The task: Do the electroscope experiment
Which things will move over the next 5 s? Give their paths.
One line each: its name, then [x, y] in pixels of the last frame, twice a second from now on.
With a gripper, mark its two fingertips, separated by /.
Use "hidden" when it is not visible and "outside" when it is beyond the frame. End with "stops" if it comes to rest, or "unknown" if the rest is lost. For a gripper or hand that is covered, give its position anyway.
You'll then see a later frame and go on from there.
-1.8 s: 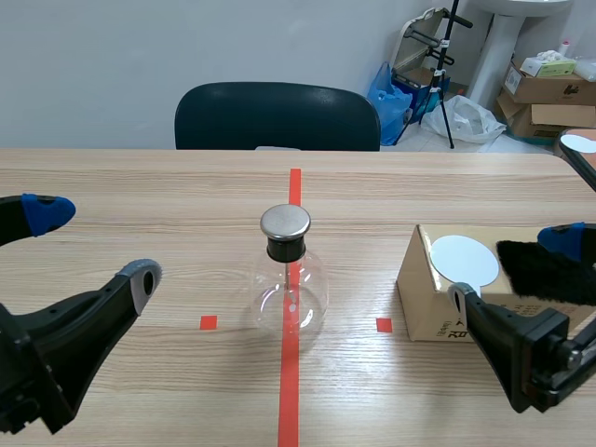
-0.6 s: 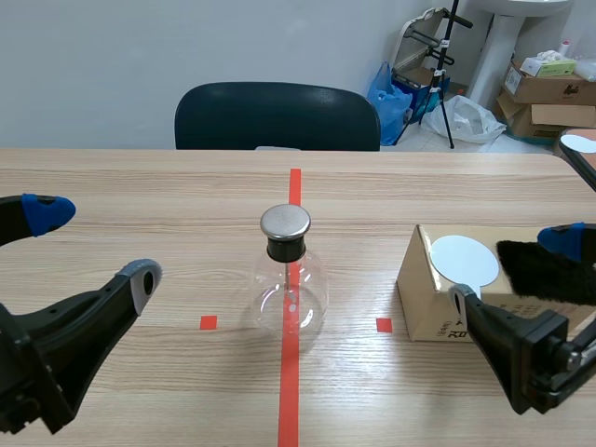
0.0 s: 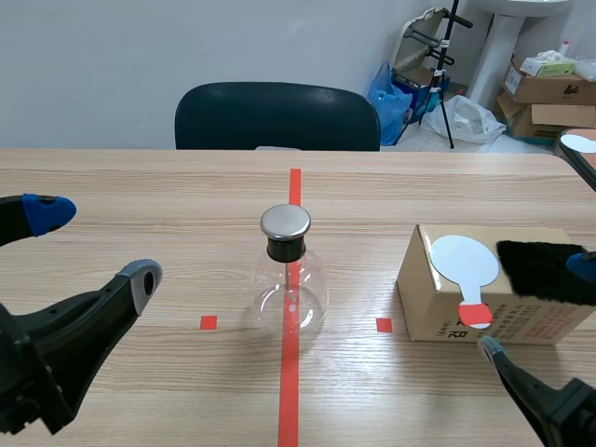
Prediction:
robot's right gripper: [489, 351]/[568, 277] [526, 408]/[593, 304] [530, 424]/[573, 316] [507, 390]/[547, 308] [481, 348]/[521, 278] [455, 342]/[492, 272] [454, 341]/[488, 271] [462, 326]/[479, 290] [471, 309]/[471, 308] stops

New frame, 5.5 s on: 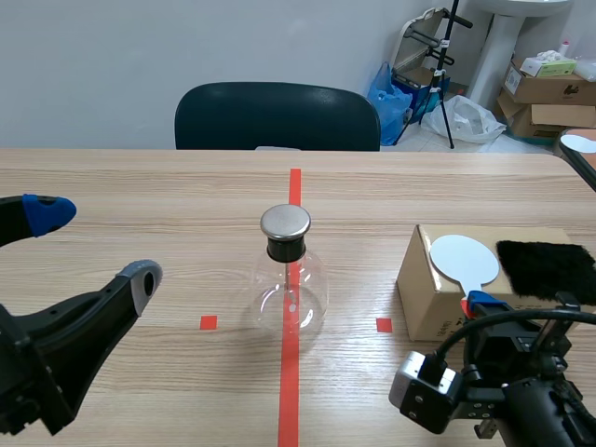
white round paddle with red-taped handle: [467, 276] [467, 276] [467, 276] [467, 276] [467, 276] [472, 267] [470, 234] [438, 204] [407, 202] [393, 211] [395, 214]
robot's left gripper: [80, 213]/[155, 266] [80, 213]/[155, 266] [80, 213]/[155, 266] [80, 213]/[155, 266] [80, 216]/[156, 269] [80, 216]/[156, 269] [80, 216]/[156, 268] [81, 216]/[156, 269] [125, 237]/[136, 256] [166, 317]/[166, 317] [223, 308]/[223, 308]
robot's right gripper: [471, 309]/[471, 308] [471, 309]/[471, 308] [471, 309]/[471, 308] [471, 309]/[471, 308] [471, 309]/[471, 308] [471, 309]/[471, 308] [492, 246]/[492, 245] [432, 226]/[432, 224] [399, 235]/[400, 234] [391, 248]/[391, 246] [395, 248]/[395, 246]

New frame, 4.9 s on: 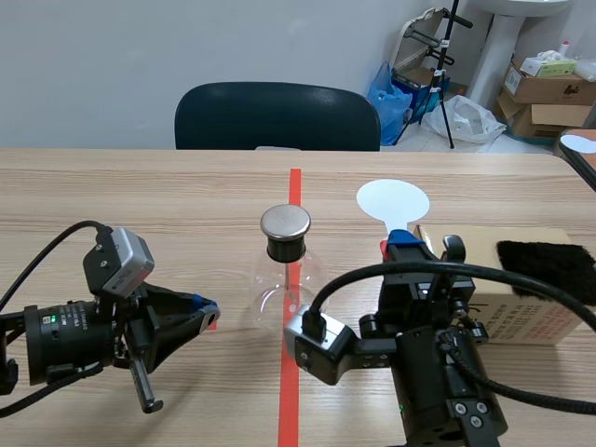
white round paddle with red-taped handle: [395, 214] [395, 214] [396, 214] [396, 214] [396, 214] [396, 214] [396, 214] [396, 214] [396, 214] [396, 214] [330, 223]
robot's left gripper: [219, 312]/[219, 312] [236, 304]/[236, 304] stops
robot's right gripper: [395, 248]/[395, 246] [396, 248]/[396, 247] [396, 248]/[396, 247] [396, 248]/[396, 247] [396, 248]/[396, 247] [396, 248]/[396, 247] [396, 248]/[396, 247] [396, 248]/[396, 247] [396, 248]/[396, 247] [396, 248]/[396, 247] [341, 257]/[341, 255]

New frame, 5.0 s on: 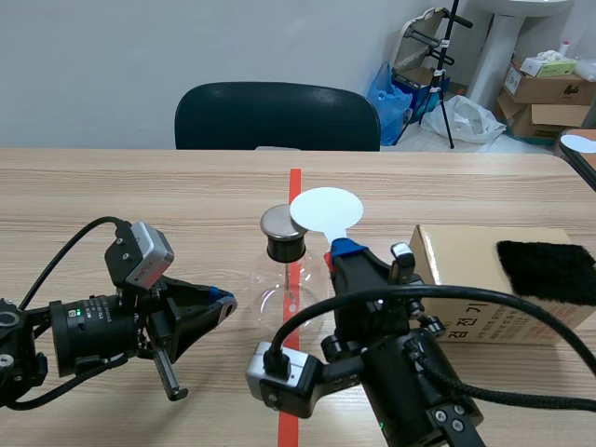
white round paddle with red-taped handle: [330, 223] [294, 234] [289, 236] [326, 226] [374, 217] [408, 214] [418, 209] [394, 204] [328, 210] [286, 224] [286, 224]
robot's right gripper: [341, 257]/[341, 255] [304, 270]/[304, 269] [304, 270]/[304, 268] [316, 265]/[316, 264] [382, 249]/[382, 248] [409, 247]/[409, 246] [419, 237]/[419, 236] [414, 234]/[415, 233] [340, 245]/[340, 243] [302, 259]/[302, 257] [302, 259]/[302, 257]

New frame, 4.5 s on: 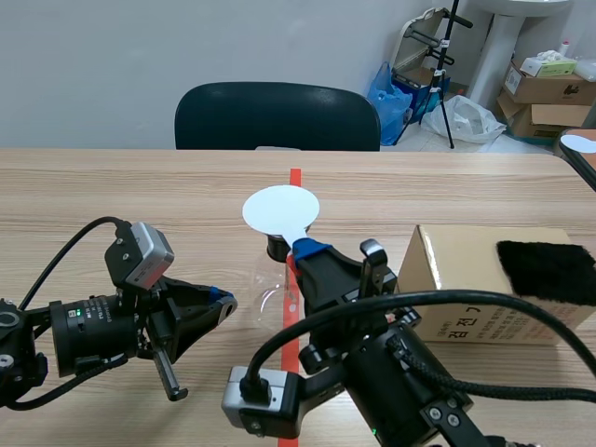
white round paddle with red-taped handle: [286, 224] [286, 224] [320, 216] [391, 203] [422, 202] stops
robot's right gripper: [302, 259]/[302, 257] [302, 259]/[302, 257] [326, 249]/[326, 248] [397, 235]/[397, 234] [420, 234]/[421, 233] stops

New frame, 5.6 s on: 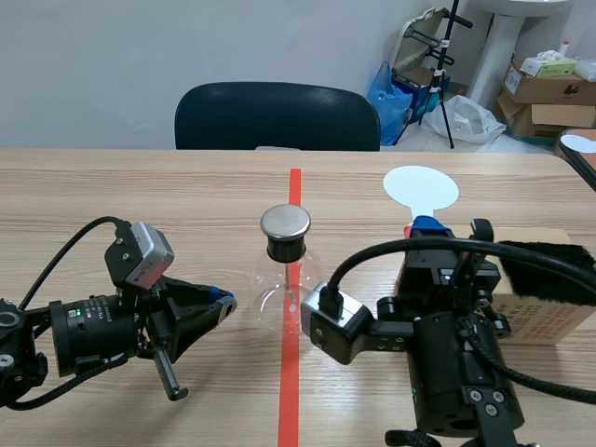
white round paddle with red-taped handle: [422, 202] [422, 202] [445, 201] [491, 202] [568, 226] [584, 289] [560, 294] [533, 300] [559, 302] [584, 306] [594, 305]
robot's left gripper: [235, 303]/[235, 303] [235, 303]/[235, 303] [235, 303]/[235, 303] [236, 303]/[236, 303] [235, 304]/[235, 304] [188, 307]/[188, 307] [58, 370]/[58, 370] [30, 249]/[16, 326] [66, 246]/[72, 308] [107, 239]/[127, 289] [66, 234]/[82, 289]
robot's right gripper: [419, 234]/[420, 233] [419, 234]/[420, 233] [415, 237]/[415, 236] [498, 240]/[499, 238] [585, 271]/[586, 270] outside [582, 334]/[583, 333] [582, 338]/[583, 337] [591, 348]/[592, 347] outside outside

